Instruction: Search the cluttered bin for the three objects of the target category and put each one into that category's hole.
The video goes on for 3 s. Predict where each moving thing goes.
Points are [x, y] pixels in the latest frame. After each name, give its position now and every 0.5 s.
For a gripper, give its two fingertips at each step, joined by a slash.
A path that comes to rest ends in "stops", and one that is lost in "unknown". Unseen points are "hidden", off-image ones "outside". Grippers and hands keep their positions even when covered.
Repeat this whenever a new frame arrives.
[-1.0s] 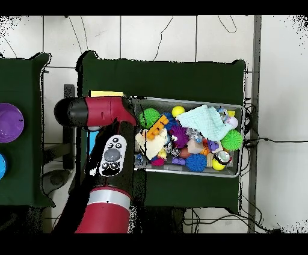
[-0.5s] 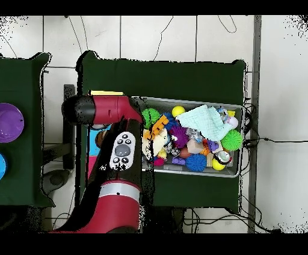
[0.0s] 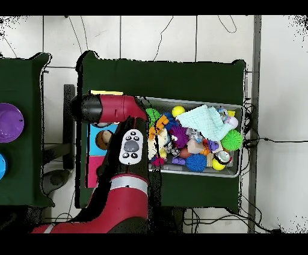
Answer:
gripper: [114, 109]/[114, 109] [114, 104]/[114, 104] [115, 101]/[115, 101] [114, 106]/[114, 106] [112, 110]/[112, 110] [113, 107]/[113, 107] [126, 103]/[126, 103]

